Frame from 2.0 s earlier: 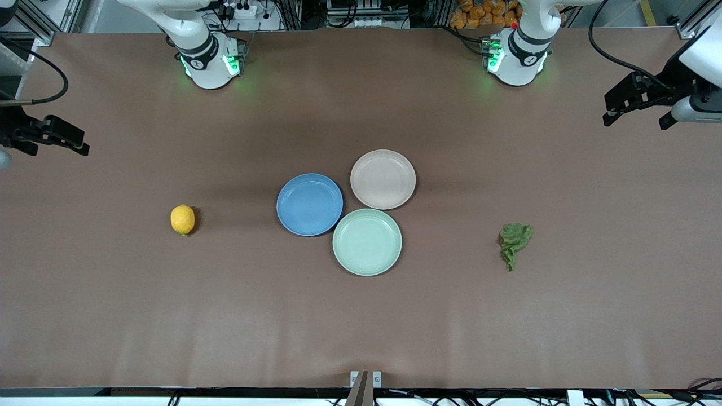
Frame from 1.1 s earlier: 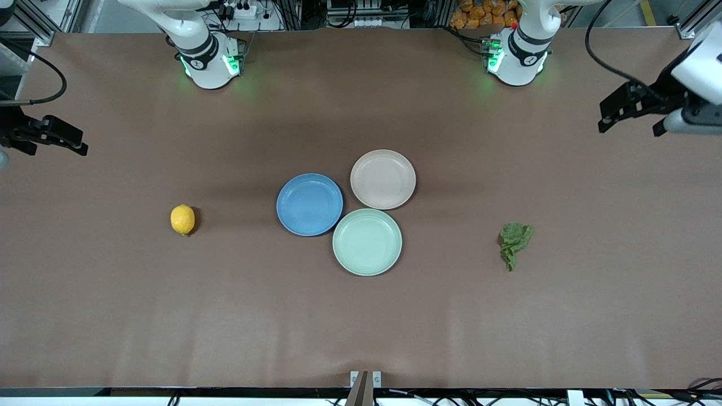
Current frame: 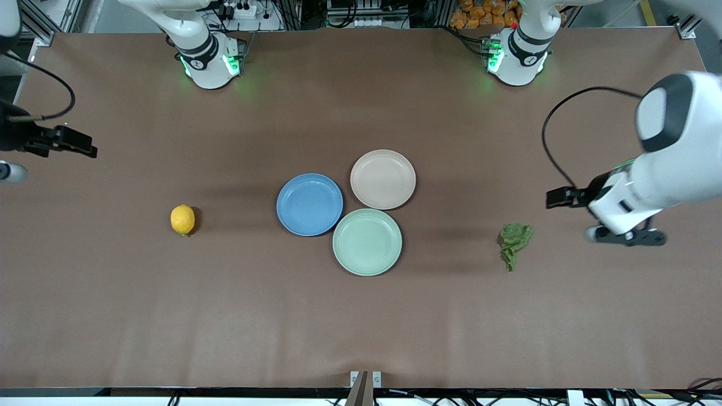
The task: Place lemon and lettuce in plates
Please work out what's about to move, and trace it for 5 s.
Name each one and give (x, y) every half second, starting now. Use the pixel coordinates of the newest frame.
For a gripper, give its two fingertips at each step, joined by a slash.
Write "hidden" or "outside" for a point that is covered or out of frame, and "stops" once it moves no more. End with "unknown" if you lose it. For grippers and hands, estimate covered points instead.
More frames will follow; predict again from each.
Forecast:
robot's left gripper: (547, 206)/(585, 209) (522, 218)/(557, 229) (514, 225)/(547, 239) (507, 224)/(538, 238) (502, 228)/(531, 242) (503, 234)/(531, 249) (499, 236)/(527, 250) (497, 238)/(525, 252) (496, 238)/(523, 251) (497, 236)/(525, 249) (504, 240)/(518, 247)
robot's right gripper: (52, 154)/(95, 154) (70, 167)/(111, 168) (92, 185)/(130, 186) (120, 194)/(154, 195) (140, 195)/(171, 199) (152, 198)/(182, 202) (163, 206)/(191, 210) (172, 210)/(199, 214) (175, 212)/(202, 216) stops

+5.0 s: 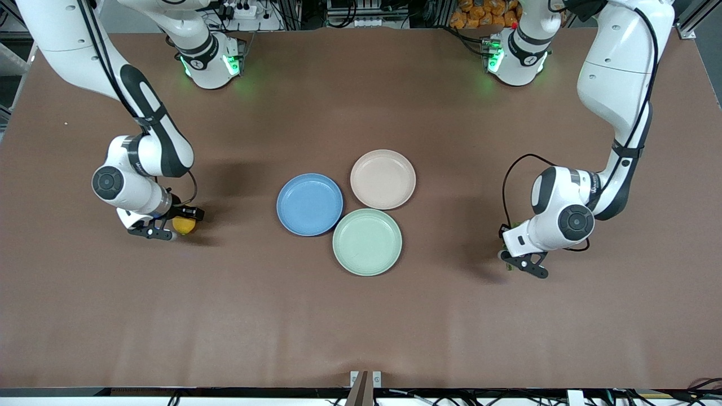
yellow lemon: (184, 222) (182, 224) (197, 224) (221, 221) (264, 212) (295, 203) (307, 203) stops
green lettuce leaf: (514, 245) (516, 246) (516, 237) (506, 219) hidden hidden (395, 175) (394, 174) hidden (393, 173) (393, 173)
robot's left gripper: (505, 240)/(518, 247) (507, 240)/(517, 245) (525, 240)/(526, 240) (507, 222)/(508, 222) (453, 198)/(454, 198) (409, 172)/(410, 172) (399, 165)/(400, 165) (383, 165)/(402, 167) (394, 197)/(426, 195) (424, 220)/(457, 215) (457, 226)/(492, 220)
robot's right gripper: (179, 214)/(199, 218) (180, 216)/(196, 218) (192, 217)/(208, 218) (218, 214)/(235, 215) (261, 204)/(278, 207) (291, 191)/(307, 195) (302, 194)/(318, 198) (303, 197)/(320, 201) (299, 197)/(326, 204) (293, 200)/(322, 207) (267, 213)/(299, 217)

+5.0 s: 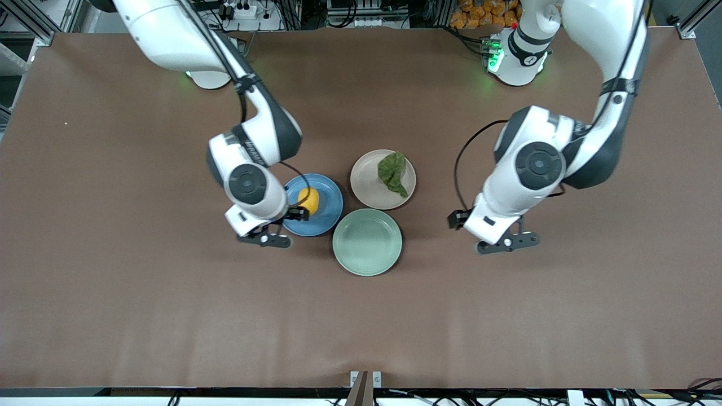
robot's left gripper: (458, 225)/(493, 219) (508, 200)/(546, 199) (550, 188)/(589, 186) (571, 173)/(614, 172) (585, 140)/(634, 141) (570, 130)/(620, 133) (571, 130)/(621, 133) (571, 130)/(621, 133) (568, 129)/(617, 133) (563, 128)/(611, 132) (562, 128)/(610, 133)
robot's right gripper: (265, 213)/(297, 217) (215, 225)/(249, 222) (165, 232)/(201, 225) (124, 223)/(163, 217) (99, 201)/(139, 197) (58, 171)/(102, 169) (42, 161)/(86, 159) (28, 151)/(72, 149) (32, 146)/(76, 144) (37, 146)/(81, 144) (34, 138)/(79, 137)

